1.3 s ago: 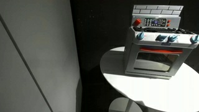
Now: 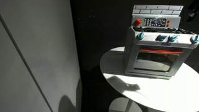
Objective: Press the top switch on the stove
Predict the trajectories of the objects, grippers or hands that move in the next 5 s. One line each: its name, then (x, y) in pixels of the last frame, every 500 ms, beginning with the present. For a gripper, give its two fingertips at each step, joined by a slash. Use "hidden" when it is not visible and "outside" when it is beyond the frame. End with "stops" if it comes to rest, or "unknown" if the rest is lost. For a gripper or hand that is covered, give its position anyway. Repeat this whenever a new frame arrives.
robot gripper: (189, 22)/(198, 24) (179, 19)/(191, 16) (176, 18)/(189, 14) (175, 16)/(195, 16) (170, 19)/(188, 19) (167, 20)/(184, 20) (164, 20)/(180, 21) (167, 20)/(184, 20) (169, 20)/(187, 20) (169, 21)/(187, 21) (169, 22)/(186, 22)

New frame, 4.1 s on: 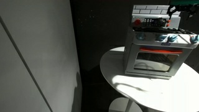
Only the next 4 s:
robot gripper: (169, 20)/(187, 20) (169, 21)/(187, 21) (169, 22)/(186, 22) (168, 23)/(186, 23) (167, 23)/(185, 23) (167, 23)/(184, 23) (167, 22)/(185, 22) (172, 20)/(191, 20) (178, 19)/(197, 18)

